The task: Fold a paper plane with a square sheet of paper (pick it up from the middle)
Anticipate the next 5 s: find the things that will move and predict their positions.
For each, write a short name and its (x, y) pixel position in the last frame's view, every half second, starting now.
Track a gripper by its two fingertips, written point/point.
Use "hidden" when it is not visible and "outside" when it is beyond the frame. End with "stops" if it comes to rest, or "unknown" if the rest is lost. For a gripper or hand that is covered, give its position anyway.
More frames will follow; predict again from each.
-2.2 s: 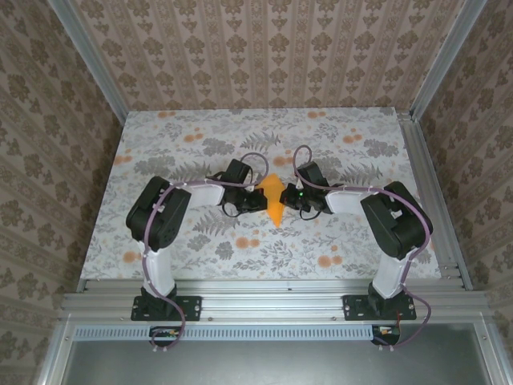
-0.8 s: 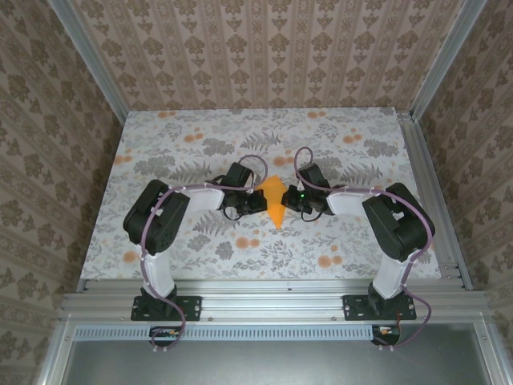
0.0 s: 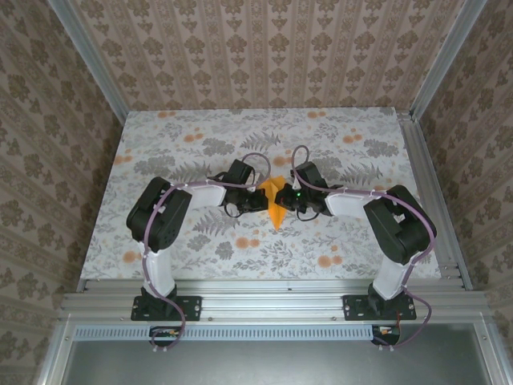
robot's left gripper: (266, 208)/(266, 208) (266, 208)/(266, 208) (266, 208)/(266, 208) (267, 208)/(267, 208) (266, 207)/(266, 207) (262, 205)/(262, 205) (256, 193)/(257, 193) (262, 197)/(263, 196) (264, 201)/(265, 201) stops
robot's right gripper: (275, 202)/(275, 202) (272, 201)/(273, 201) (270, 203)/(271, 203) (270, 204)/(272, 205) (268, 203)/(274, 206) (265, 200)/(272, 204) (265, 200)/(272, 203) (269, 203)/(271, 204) (270, 204)/(270, 204) (272, 205)/(274, 207) (271, 220)/(276, 221)

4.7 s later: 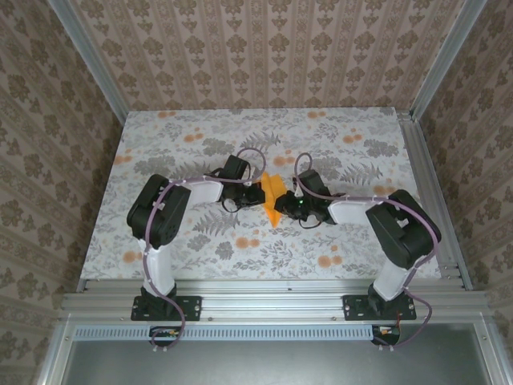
robot's left gripper: (263, 202)/(263, 202) (263, 202)/(263, 202) (263, 202)/(263, 202) (263, 202)/(263, 202) (263, 202)/(263, 202) (263, 202)/(263, 202) (260, 201)/(261, 201) (259, 195)/(262, 194) (264, 186)/(268, 185) (267, 200)/(271, 199) (266, 202)/(271, 201)
robot's right gripper: (274, 208)/(277, 210) (273, 225)/(279, 226) (273, 223)/(278, 223) (270, 221)/(275, 221) (274, 224)/(277, 224) stops

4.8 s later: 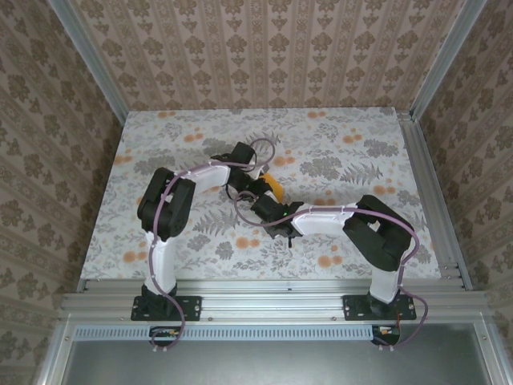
robot's right gripper: (276, 221)/(277, 220) (276, 222)/(279, 220) (272, 228)/(278, 223) (275, 215)/(281, 213) (275, 215)/(279, 215) (271, 215)/(274, 216) (271, 216)/(273, 216) (271, 208)/(273, 208) (272, 207)/(274, 208) (269, 208)/(270, 209) (267, 210)/(269, 211)

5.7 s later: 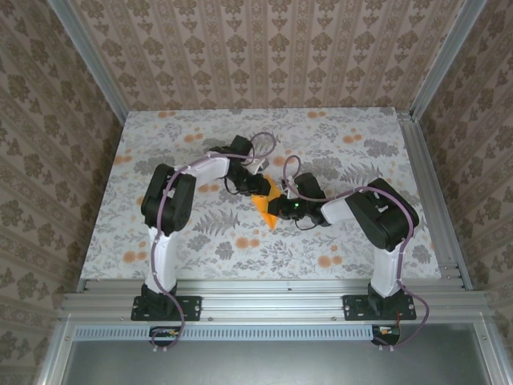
robot's left gripper: (263, 197)/(268, 196) (247, 195)/(256, 194) (252, 197)/(258, 195) (250, 200)/(256, 198) (247, 205)/(254, 203) (253, 201)/(255, 201) (252, 202)/(252, 202) stops

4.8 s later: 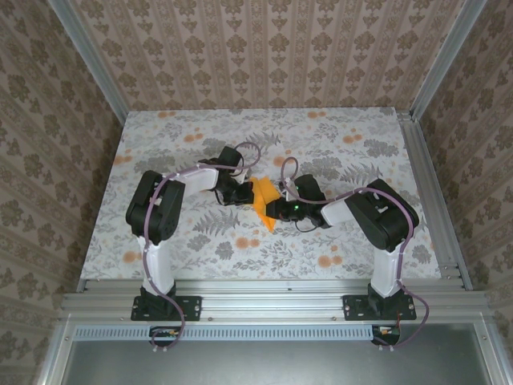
robot's left gripper: (250, 204)/(250, 204) (250, 204)/(250, 204) (250, 204)/(250, 204) (249, 201)/(252, 201) (247, 184)/(253, 183) (260, 196)/(262, 195) (264, 204)/(265, 203) (263, 202)/(264, 202) (261, 195)/(263, 195) (251, 179)/(253, 178) (242, 169)/(244, 169)

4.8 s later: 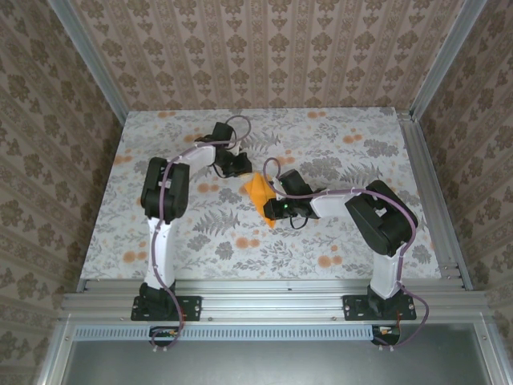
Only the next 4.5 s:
robot's left gripper: (247, 174)/(250, 173) (249, 170)/(251, 169) (264, 197)/(267, 196) (266, 193)/(268, 192) (265, 193)/(267, 193) (265, 193)/(267, 193) (264, 191)/(266, 191) stops
robot's right gripper: (265, 215)/(267, 215) (265, 215)/(267, 215) (265, 215)/(267, 215) (265, 215)/(266, 215) (265, 221)/(267, 221) (267, 227)/(269, 227) (269, 237)/(271, 237) (274, 227)/(277, 228) (265, 219)/(268, 220) (267, 225)/(270, 226)

